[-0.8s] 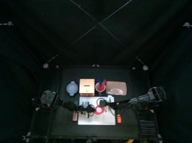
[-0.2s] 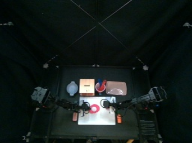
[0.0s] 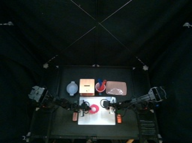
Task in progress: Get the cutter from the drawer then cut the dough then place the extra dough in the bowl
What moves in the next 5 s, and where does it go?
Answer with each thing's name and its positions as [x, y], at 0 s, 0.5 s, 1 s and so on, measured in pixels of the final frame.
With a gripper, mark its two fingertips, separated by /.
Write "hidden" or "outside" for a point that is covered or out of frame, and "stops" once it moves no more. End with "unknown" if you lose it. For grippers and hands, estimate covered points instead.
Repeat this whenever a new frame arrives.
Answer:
pink dough ring: [94, 109] [93, 109] [93, 109] [93, 109] [90, 104] [87, 99] [81, 92] [73, 89] stops
left gripper: [91, 108]/[91, 109] [92, 105]/[92, 108] [93, 106]/[92, 109] [94, 106]/[93, 110] [90, 101]/[90, 104] [86, 97]/[86, 98] [80, 90]/[80, 91] [73, 86]/[73, 87] [73, 87]/[74, 88] [72, 87]/[74, 89] [71, 85]/[74, 90]

